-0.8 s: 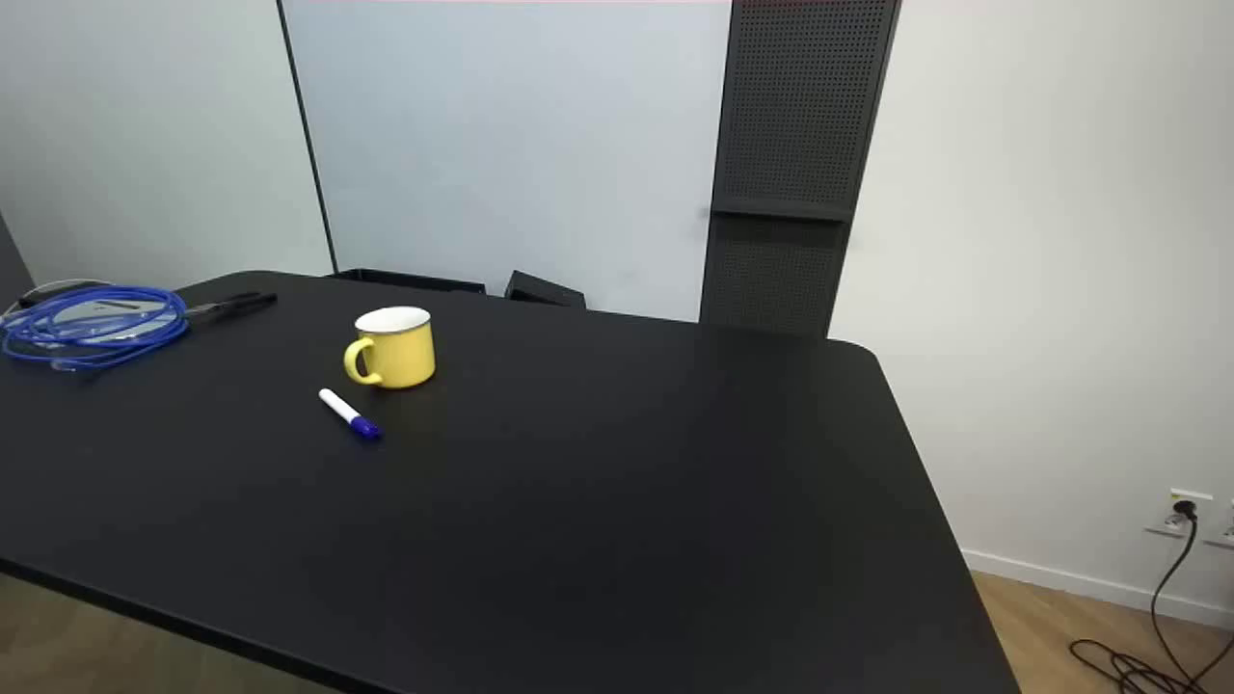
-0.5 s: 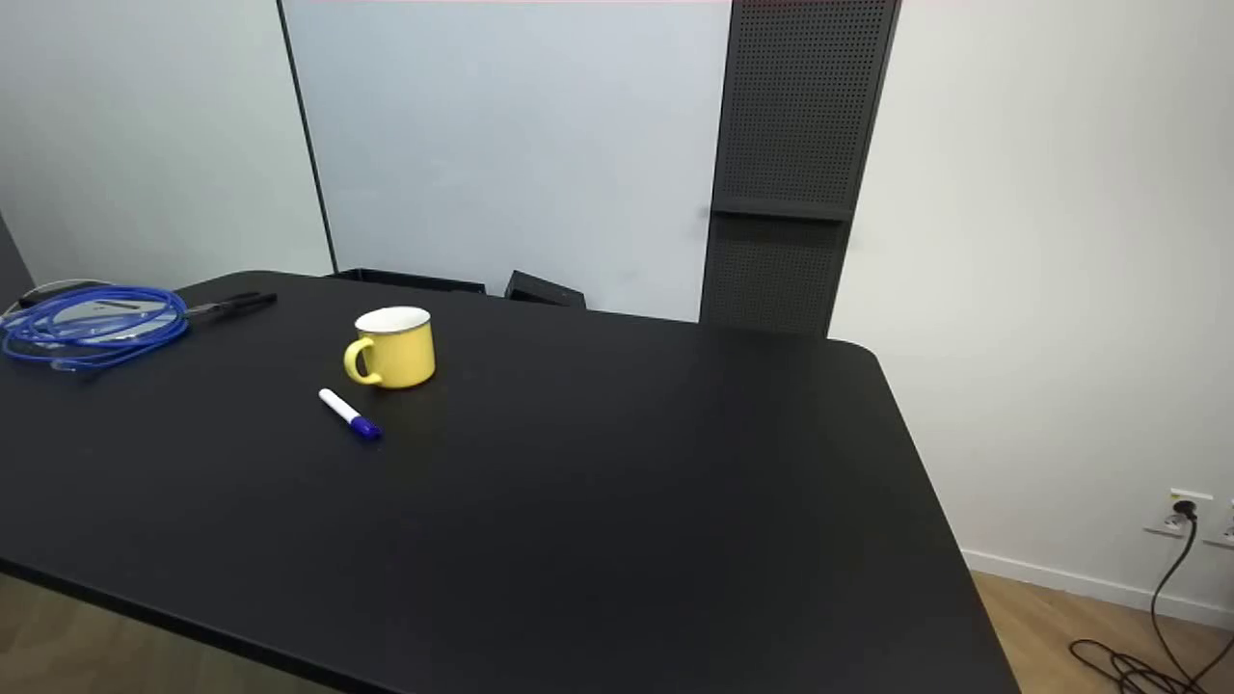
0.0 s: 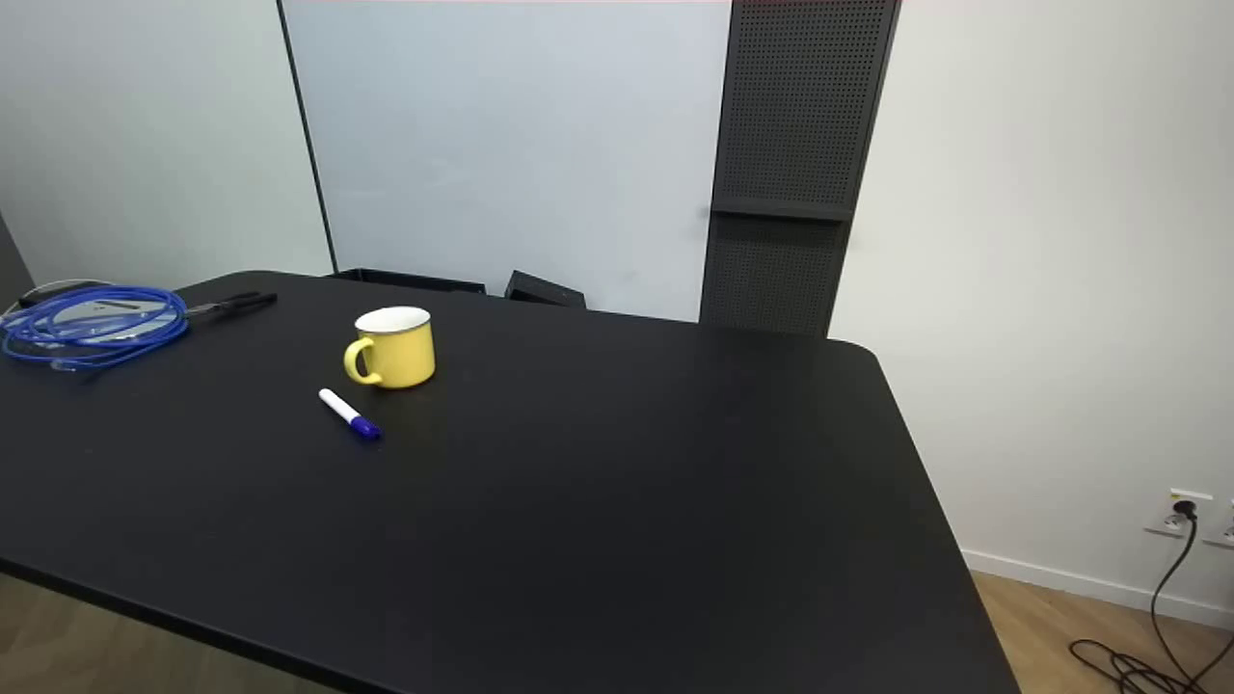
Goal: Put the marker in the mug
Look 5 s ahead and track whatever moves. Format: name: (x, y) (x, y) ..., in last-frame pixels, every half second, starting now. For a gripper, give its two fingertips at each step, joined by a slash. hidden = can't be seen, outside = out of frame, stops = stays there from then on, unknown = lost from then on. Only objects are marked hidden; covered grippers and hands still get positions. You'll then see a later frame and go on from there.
white marker with blue cap: (351, 414) (351, 414) (351, 414) (351, 414) (351, 414) (351, 414) (351, 414) (352, 415) (362, 413) (378, 396) (381, 345)
gripper: outside (500, 132)/(327, 103) (441, 265)/(318, 272) (400, 308)/(299, 328) (389, 331)/(286, 355) (359, 372)/(265, 402) (377, 389)/(300, 419) (380, 402)/(317, 429) (374, 401)/(348, 413) (376, 405)/(363, 410) (380, 347)/(365, 351)

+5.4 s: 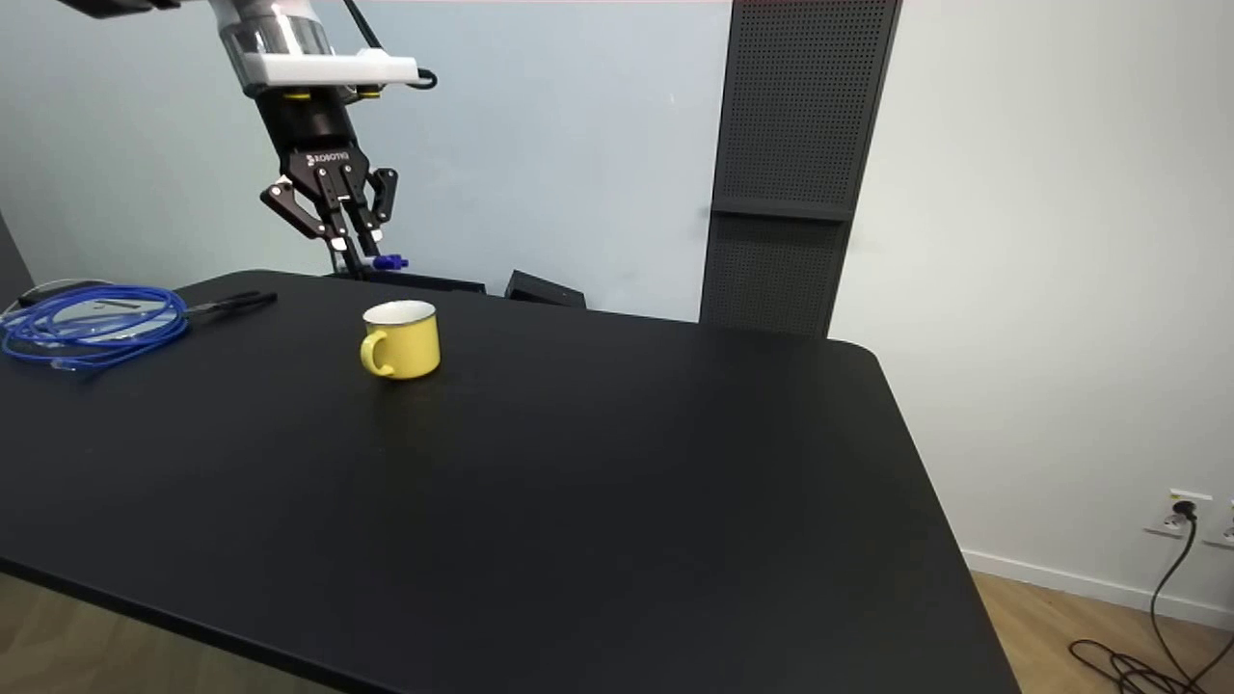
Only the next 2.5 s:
white marker with blue cap: (380, 262) (396, 262) (406, 286) (413, 299) (415, 301) (418, 308)
gripper: (374, 266)/(359, 271) (395, 269)/(381, 273) (404, 292)/(391, 296) (413, 305)/(401, 309) (415, 307)/(404, 312) (423, 311)/(407, 318)

